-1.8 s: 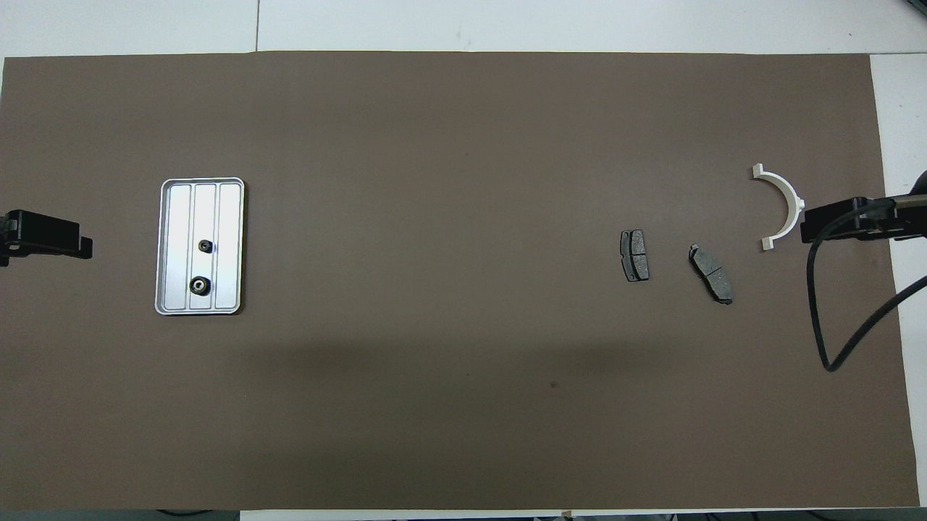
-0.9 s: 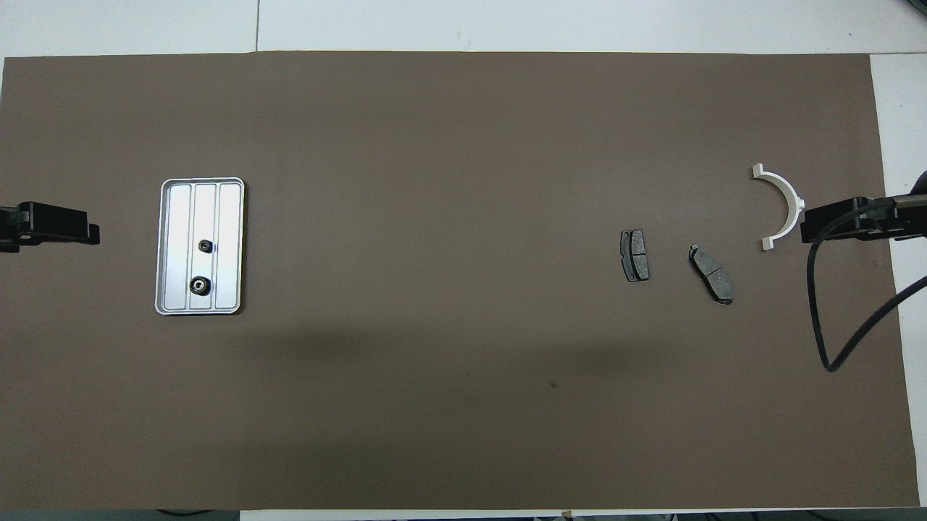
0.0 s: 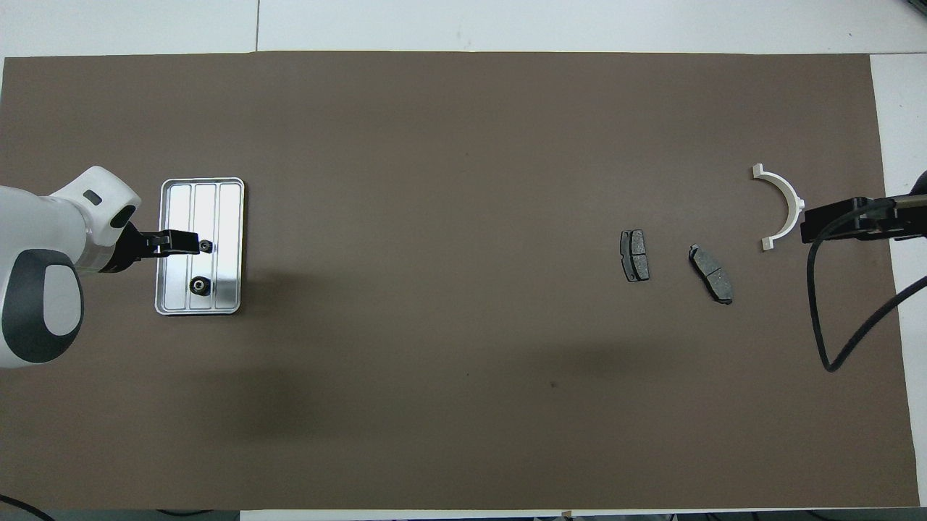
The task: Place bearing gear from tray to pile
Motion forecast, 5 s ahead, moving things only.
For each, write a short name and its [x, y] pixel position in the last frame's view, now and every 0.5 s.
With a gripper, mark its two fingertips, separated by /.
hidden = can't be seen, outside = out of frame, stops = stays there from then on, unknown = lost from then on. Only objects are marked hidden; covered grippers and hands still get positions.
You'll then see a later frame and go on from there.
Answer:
larger black bearing gear: [200, 285] [200, 285] [200, 285] [200, 285] [200, 285] [200, 284] [189, 260] [244, 205] hidden hidden hidden
robot's left gripper: [191, 245]/[136, 252] [204, 268]/[152, 275] [212, 282]/[162, 289] [215, 284]/[165, 291] [220, 286]/[170, 293] [213, 287]/[182, 291] [198, 271]/[179, 273] [227, 197]/[205, 203] [389, 216]/[368, 222] [423, 230]/[404, 235] [428, 232]/[409, 237]
robot's right gripper: [896, 230]/[809, 232] [896, 230]/[809, 232] [896, 230]/[809, 232] [896, 230]/[809, 232] [896, 230]/[809, 232] [895, 230]/[809, 232] [895, 230]/[809, 232] [895, 230]/[808, 233] [887, 219]/[800, 222] [881, 218]/[795, 223] [864, 219]/[779, 225]

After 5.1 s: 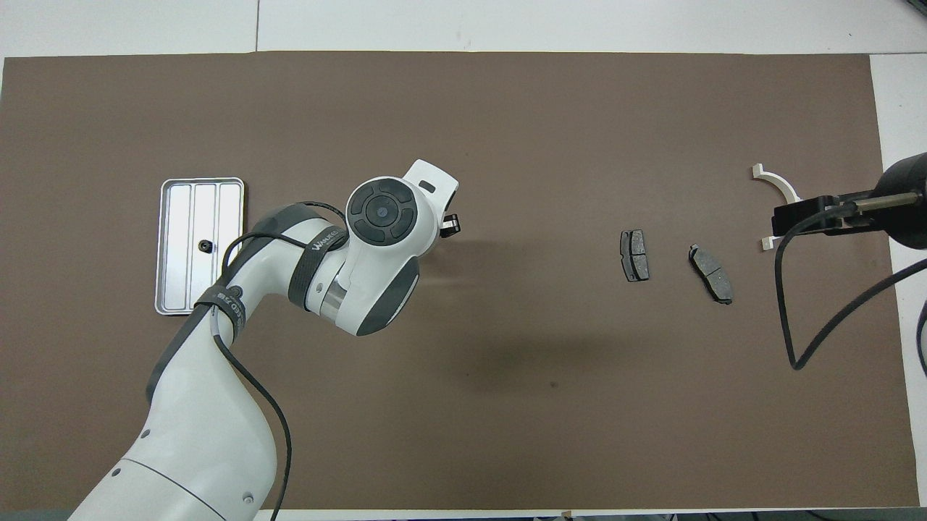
robot's left gripper: [429, 233]/[410, 237] [430, 240]/[412, 245] [437, 238]/[403, 248] [349, 186]/[294, 199] [156, 163]/[93, 171] [197, 188]/[143, 198] [217, 221]/[167, 230] [229, 242]/[180, 251] [229, 256]/[180, 264] [226, 252]/[177, 260] [225, 248]/[181, 255]
robot's right gripper: [864, 220]/[780, 225] [862, 231]/[778, 236] [862, 234]/[779, 239] [811, 244]/[731, 241] [654, 245]/[588, 231] [553, 249]/[497, 230] [480, 257]/[430, 238] [446, 245]/[399, 227] stops

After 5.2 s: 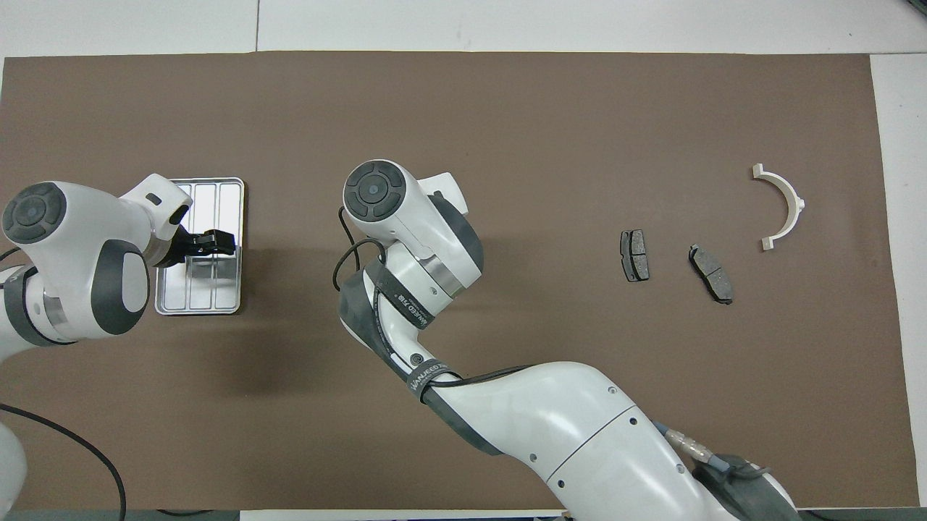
smaller black bearing gear: [206, 246] [206, 245] [194, 221] [204, 181] [255, 170] [274, 169] hidden hidden hidden hidden [430, 234]
robot's left gripper: [226, 247]/[181, 255] [222, 246]/[188, 252] [204, 231]/[191, 233] [177, 174]/[162, 177] [234, 179]/[219, 183] [331, 195]/[317, 199] [428, 224]/[414, 227] [434, 220]/[422, 224] [434, 224]/[421, 228] [435, 234]/[424, 238] [432, 208]/[385, 225]
robot's right gripper: [444, 246]/[403, 231] [439, 243]/[397, 228] [436, 241]/[403, 229] [431, 234]/[416, 228] [526, 202]/[509, 200] [703, 139]/[683, 144] [705, 159]/[689, 164] [696, 162]/[680, 167] [705, 161]/[670, 173] [712, 166]/[656, 182] [651, 200]/[589, 204]

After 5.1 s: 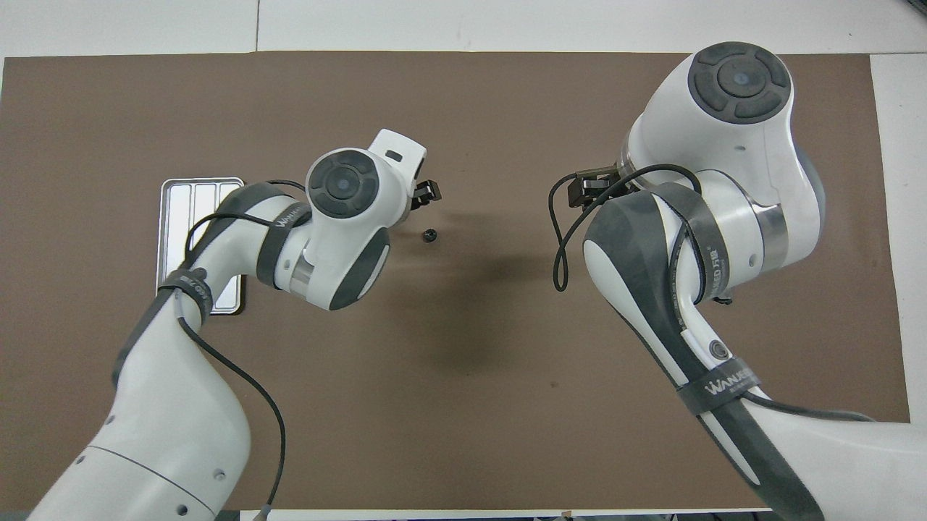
robot's left gripper: [421, 199]/[373, 217] [201, 122]/[144, 139] [67, 118]/outside [74, 180]/[3, 199] [36, 182]/outside [31, 192]/outside [40, 229]/outside [56, 255]/outside [57, 259]/outside stops
robot's right gripper: [651, 200]/[588, 204] [575, 221]/[515, 213] [474, 251]/[425, 234] [464, 248]/[418, 232] [460, 249]/[418, 234] [450, 244]/[422, 234] [441, 239]/[429, 235] [566, 179]/[552, 180] [638, 158]/[625, 161] [647, 170]/[635, 173] [663, 163]/[621, 173]

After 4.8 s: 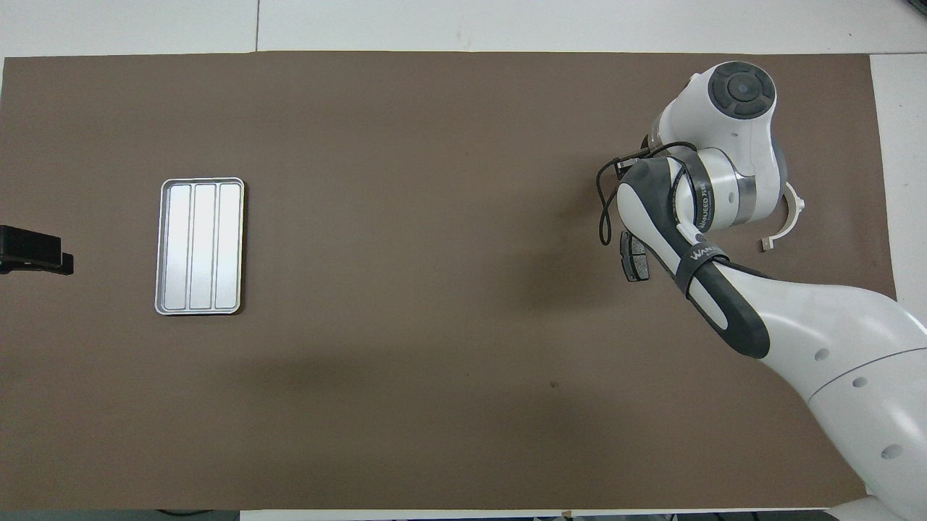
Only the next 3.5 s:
robot's right gripper: [653, 168]/[627, 175] [678, 156]/[627, 167] [714, 149]/[660, 159] [815, 189]/[740, 200] [886, 279]/[797, 288] [872, 261]/[785, 267] [872, 248]/[785, 254] [872, 248]/[784, 254]

